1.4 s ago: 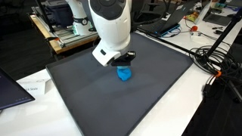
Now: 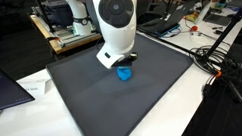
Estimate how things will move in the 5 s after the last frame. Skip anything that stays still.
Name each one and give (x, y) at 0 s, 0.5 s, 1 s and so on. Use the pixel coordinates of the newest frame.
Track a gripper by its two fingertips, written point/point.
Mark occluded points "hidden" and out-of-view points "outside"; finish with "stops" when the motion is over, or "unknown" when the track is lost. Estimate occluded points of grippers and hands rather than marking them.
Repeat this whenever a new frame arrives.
teal spoon with black handle: (124, 66) (124, 66) (124, 66) (124, 66) (127, 64) (131, 62) (132, 62) (132, 61) (132, 61) (134, 57) (136, 53)
gripper: (118, 63)/(125, 63) (117, 63)/(125, 63) (117, 63)/(125, 63) (117, 61)/(126, 61) (119, 57)/(129, 56) (127, 54)/(136, 53) (130, 52)/(138, 52) (133, 50)/(140, 51) (134, 49)/(140, 51) (135, 44)/(141, 47) (142, 36)/(146, 40)

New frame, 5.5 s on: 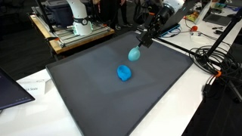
teal spoon with black handle: (137, 49) (139, 53) (140, 56) (139, 60) (137, 63) (136, 65) (136, 66) (135, 67) (134, 69) (133, 73) (132, 73)
gripper: (143, 37)/(146, 42) (145, 41)/(147, 46) (146, 46)/(147, 50) (146, 49)/(147, 52) (144, 53)/(145, 56) (142, 55)/(145, 57) (141, 55)/(145, 57) (140, 57)/(144, 57) (137, 61)/(142, 60) (134, 65)/(141, 64) (132, 65)/(139, 64)

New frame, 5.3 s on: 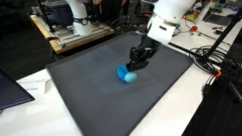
teal spoon with black handle: (132, 74) (131, 74) (131, 73) (131, 71) (130, 71) (129, 69) (127, 67) (126, 65) (125, 64) (126, 65) (128, 63)
gripper: (132, 66)/(139, 64) (130, 66)/(138, 65) (130, 65)/(138, 63) (128, 64)/(136, 61) (125, 67)/(132, 62) (122, 68)/(129, 61) (120, 68)/(125, 60) (118, 66)/(122, 58) (118, 67)/(121, 59) (118, 68)/(121, 60) (119, 65)/(123, 57)

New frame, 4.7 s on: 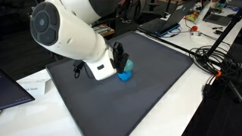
teal spoon with black handle: (126, 65) (128, 61) (126, 58) (129, 59) (129, 62) (127, 62) (126, 62) (126, 60) (127, 57) (127, 59) (128, 64)
gripper: (118, 68)/(121, 60) (120, 61)/(125, 53) (120, 55)/(127, 49) (126, 53)/(132, 48) (127, 56)/(133, 51) (123, 55)/(129, 51) (121, 54)/(127, 51) (125, 51)/(132, 48) (124, 46)/(130, 44) (123, 50)/(129, 48) (125, 56)/(130, 53)

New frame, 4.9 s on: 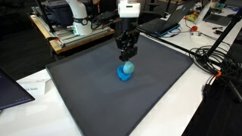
teal spoon with black handle: (128, 63) (128, 65) (127, 66) (127, 67) (126, 68) (126, 69) (125, 69) (126, 70) (126, 70) (127, 69) (127, 66)
gripper: (125, 55)/(130, 52) (124, 57)/(130, 54) (123, 58)/(128, 55) (122, 60)/(127, 56) (120, 62)/(125, 58) (120, 64)/(124, 59) (119, 66)/(123, 60) (119, 67)/(123, 61) (121, 67)/(124, 61) (124, 64)/(128, 60) (123, 60)/(128, 56)

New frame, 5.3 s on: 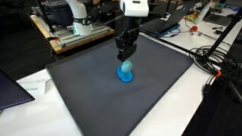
teal spoon with black handle: (127, 62) (128, 57) (131, 55) (131, 55) (136, 54) (140, 53) (142, 56) (143, 59) (143, 64) (142, 66) (140, 68)
gripper: (123, 55)/(129, 51) (126, 45)/(133, 44) (128, 44)/(135, 42) (130, 43)/(136, 42) (137, 36)/(143, 37) (143, 39)/(148, 41) (146, 44)/(150, 47) (149, 48)/(152, 52) (149, 52)/(151, 56) (149, 54)/(151, 57) (146, 57)/(149, 59)

